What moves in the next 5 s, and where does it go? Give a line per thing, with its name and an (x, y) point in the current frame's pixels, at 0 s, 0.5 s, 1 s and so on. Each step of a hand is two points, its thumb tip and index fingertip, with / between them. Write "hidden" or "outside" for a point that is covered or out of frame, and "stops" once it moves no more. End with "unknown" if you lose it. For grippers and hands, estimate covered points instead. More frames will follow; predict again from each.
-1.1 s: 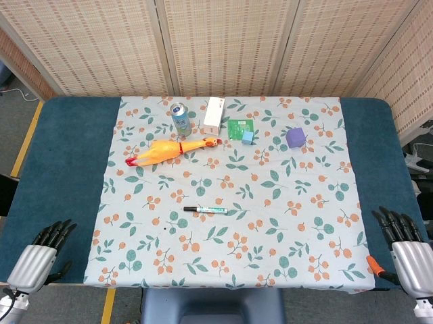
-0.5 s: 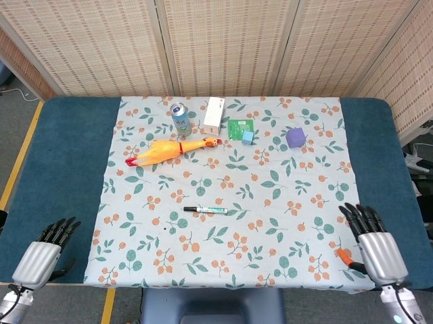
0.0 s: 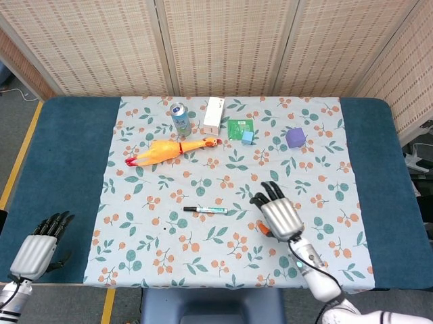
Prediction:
white and green marker pen: (210, 210) (210, 210) (210, 210) (209, 211) (208, 213) (209, 213) (215, 207) (207, 208) (204, 207) (200, 207) (195, 209)
black marker cap: (190, 209) (190, 209) (190, 209) (190, 210) (189, 211) (190, 212) (194, 205) (186, 207) (183, 205) (180, 204) (175, 206)
left robot hand: (71, 252)/(74, 215) (65, 249)/(67, 212) (62, 247)/(65, 211) (60, 246)/(63, 211) (60, 246)/(62, 212) (63, 247)/(66, 212) (86, 242)/(93, 208) (129, 223)/(138, 197) (151, 218)/(157, 198) (161, 216)/(167, 197) (168, 214)/(173, 196)
right robot hand: (259, 224)/(250, 201) (228, 220)/(218, 201) (217, 219)/(208, 200) (212, 217)/(204, 200) (210, 218)/(202, 202) (211, 218)/(203, 201) (218, 213)/(209, 194) (209, 213)/(202, 194) (206, 212)/(200, 192) (202, 212)/(196, 192) (197, 213)/(191, 194)

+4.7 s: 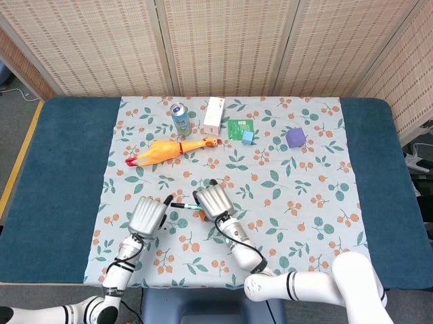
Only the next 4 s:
white and green marker pen: (198, 208) (193, 209) (191, 211) (191, 212) (192, 212) (192, 211) (193, 210) (202, 209) (214, 211)
black marker cap: (178, 205) (173, 207) (171, 208) (170, 210) (171, 209) (172, 209) (171, 207) (167, 205) (167, 207)
left robot hand: (165, 215)/(171, 196) (170, 213)/(175, 196) (171, 213)/(176, 197) (172, 213)/(177, 198) (173, 212)/(178, 198) (174, 212)/(178, 197) (173, 210)/(177, 196) (169, 208)/(172, 194) (167, 214)/(173, 196)
right robot hand: (200, 213)/(194, 193) (195, 214)/(189, 194) (193, 215)/(188, 195) (193, 216)/(187, 196) (194, 216)/(188, 197) (194, 215)/(189, 195) (195, 215)/(190, 196) (204, 214)/(198, 195) (215, 213)/(208, 195)

